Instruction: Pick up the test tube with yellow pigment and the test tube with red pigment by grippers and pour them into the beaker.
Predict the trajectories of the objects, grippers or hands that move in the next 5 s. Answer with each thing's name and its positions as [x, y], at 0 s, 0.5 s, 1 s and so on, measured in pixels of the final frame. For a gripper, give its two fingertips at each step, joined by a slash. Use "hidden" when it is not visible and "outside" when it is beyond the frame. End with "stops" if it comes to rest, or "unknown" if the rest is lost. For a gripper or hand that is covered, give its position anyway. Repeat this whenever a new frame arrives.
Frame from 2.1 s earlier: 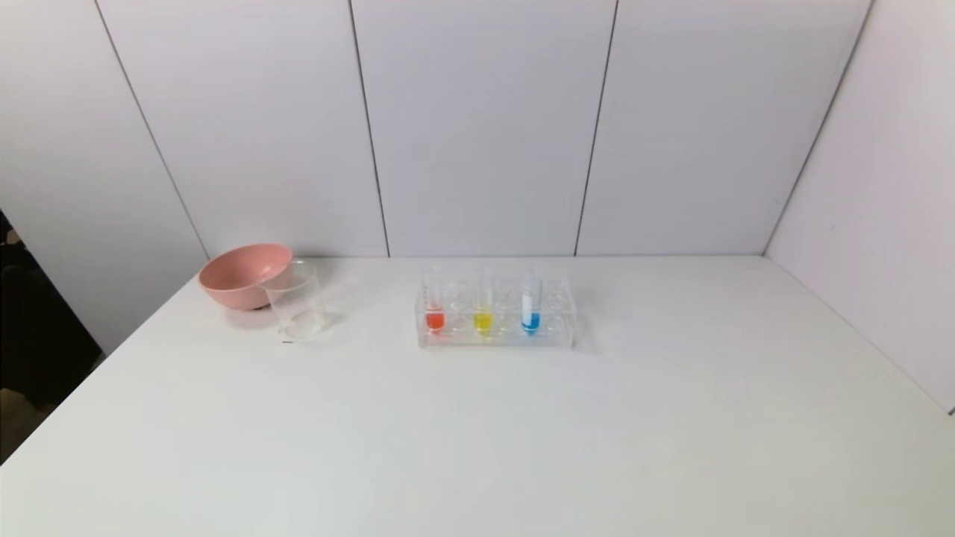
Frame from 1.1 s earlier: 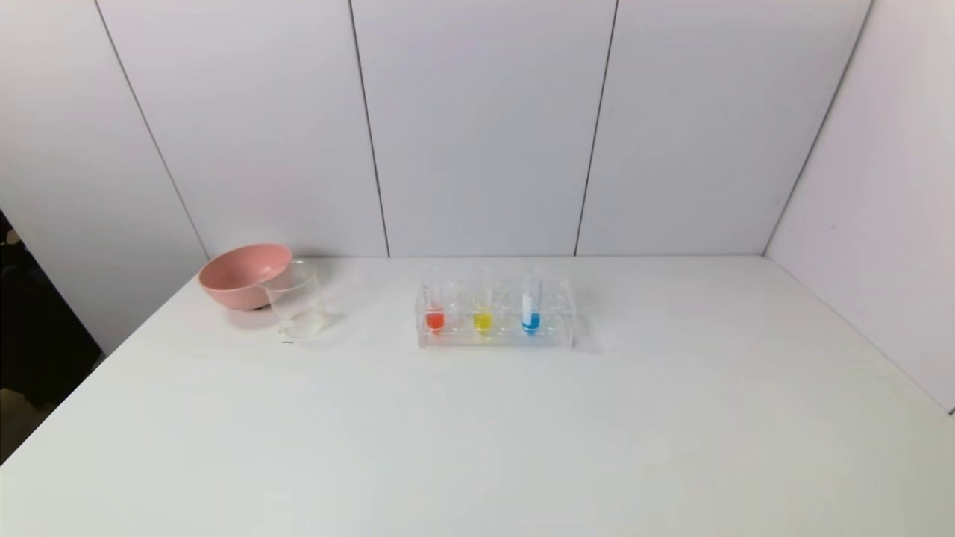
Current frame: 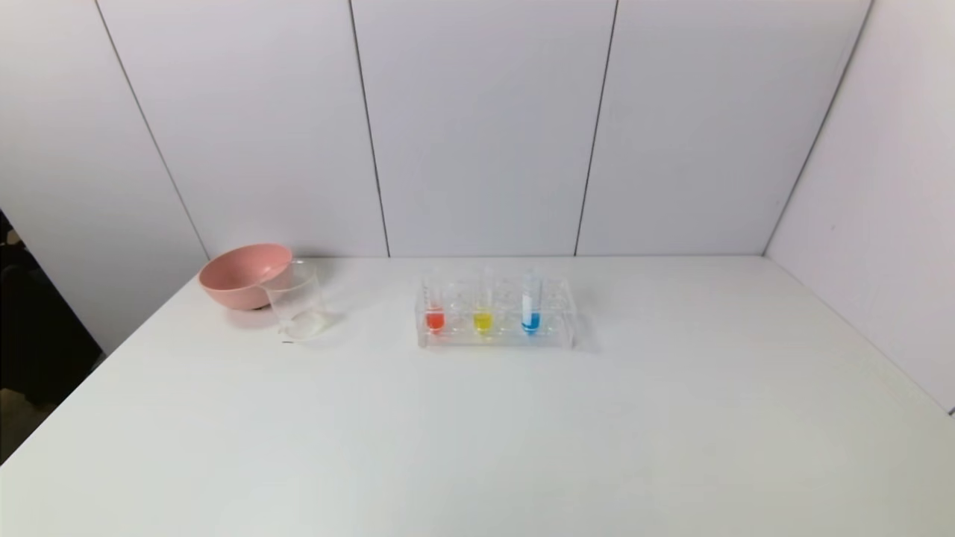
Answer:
robot's left gripper: outside outside/[14, 290] [192, 237]/[264, 244] [288, 237]/[356, 236] [342, 254]/[408, 258] [367, 262]/[431, 266] [382, 272]/[444, 277] [391, 272]/[451, 277] [394, 277]/[453, 281] stops

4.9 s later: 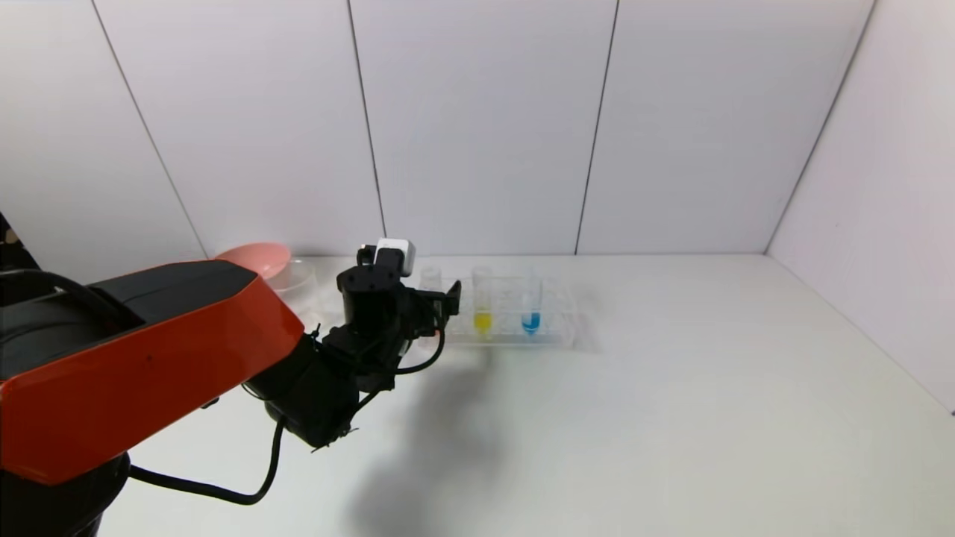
test tube with red pigment: [433, 303] [433, 303] [431, 301] [428, 292] [417, 274] [402, 250] [387, 227] [350, 212] [305, 200] [252, 193] [199, 196]
robot's left gripper: [398, 280]/[456, 284] [401, 280]/[452, 284] [419, 279]/[433, 280] [416, 274]/[430, 274] [411, 260]/[425, 260] [399, 232]/[415, 233] [386, 211]/[403, 212] [355, 192]/[373, 193] [305, 176]/[324, 176] [252, 175]/[270, 174] [194, 177]/[213, 175]

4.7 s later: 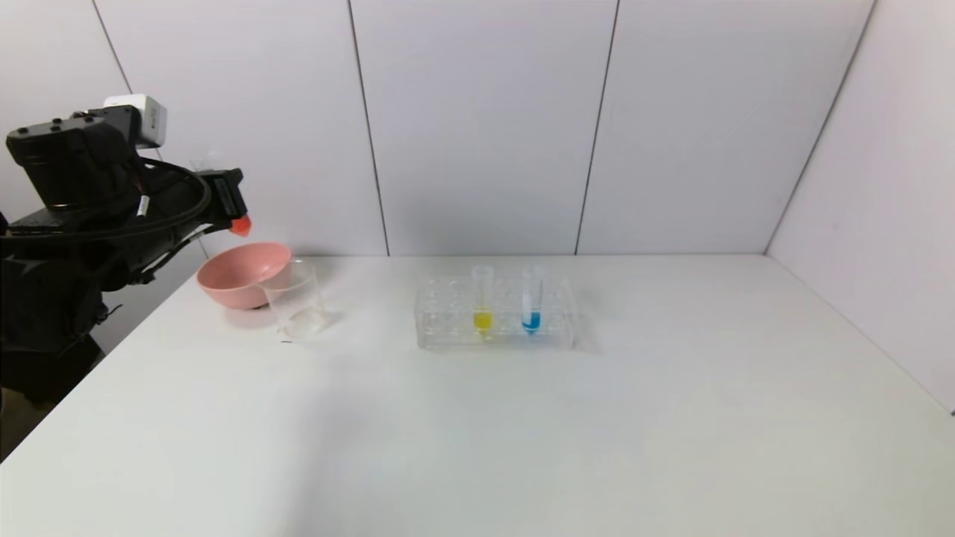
test tube with red pigment: [222, 194] [179, 198] [162, 201] [155, 205] [163, 213] [174, 221] [188, 231] [192, 242] [192, 249] [188, 252] [185, 255]
robot's left gripper: [222, 175]/[240, 174] [176, 179]/[194, 177] [150, 185]/[167, 183] [148, 188]/[165, 185] [157, 197]/[174, 195] [163, 201]/[180, 200] [185, 209]/[202, 212] [195, 222]/[211, 226] [203, 226]/[218, 232] [203, 233]/[216, 241] [199, 239]/[209, 250]

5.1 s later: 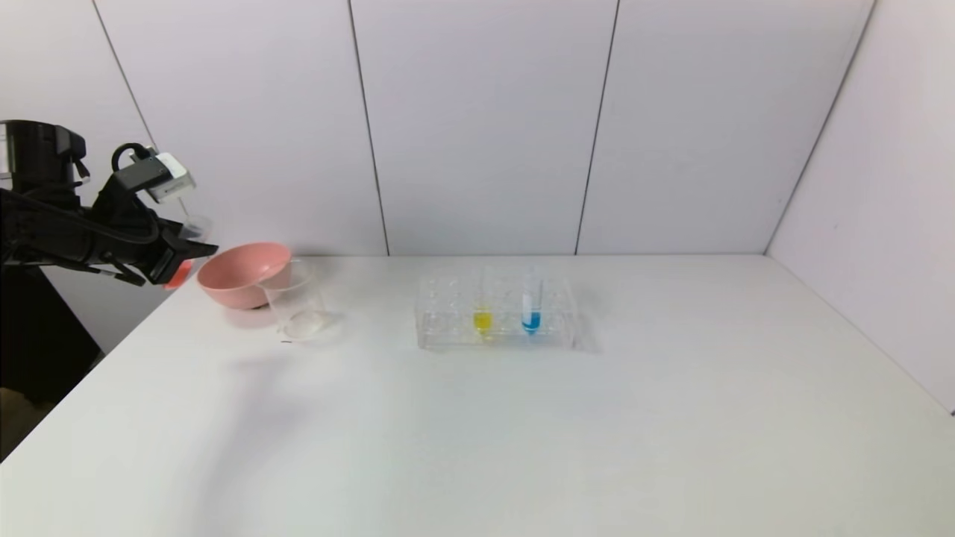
test tube with red pigment: [185, 254] [188, 255] [212, 255] [214, 259] [221, 258] [222, 260] [224, 261] [227, 261] [229, 261] stops
robot's left gripper: [199, 237]/[209, 247] [202, 240]/[212, 250] [225, 242]/[233, 253] [232, 247]/[239, 259] [240, 247]/[244, 259] [239, 251]/[240, 264] [243, 251]/[244, 265] [244, 254]/[245, 268] [242, 258]/[243, 272] [246, 257]/[246, 271] [251, 256]/[251, 270]

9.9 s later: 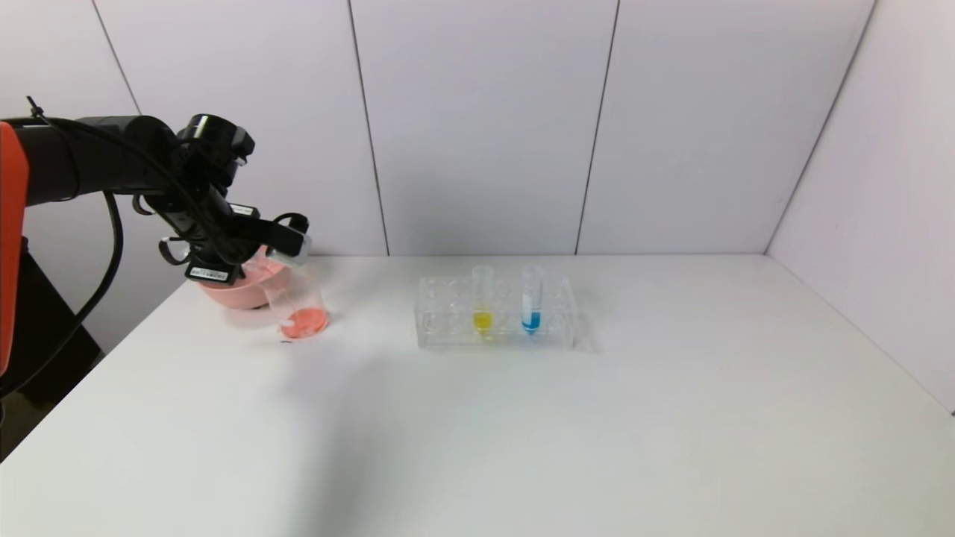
test tube with red pigment: [242, 257] [244, 257] [239, 255] [232, 248] [237, 225] [244, 201] [248, 174] [259, 176] [260, 205] [251, 220] [246, 227]
robot's left gripper: [248, 257]/[243, 272] [247, 256]/[242, 270] [244, 257]/[238, 271] [243, 253]/[237, 268] [242, 224]/[245, 239] [257, 188]/[268, 198] [256, 152]/[270, 158] [260, 155]/[273, 158] [258, 193]/[271, 193] [247, 207]/[260, 207] [235, 214]/[249, 214]

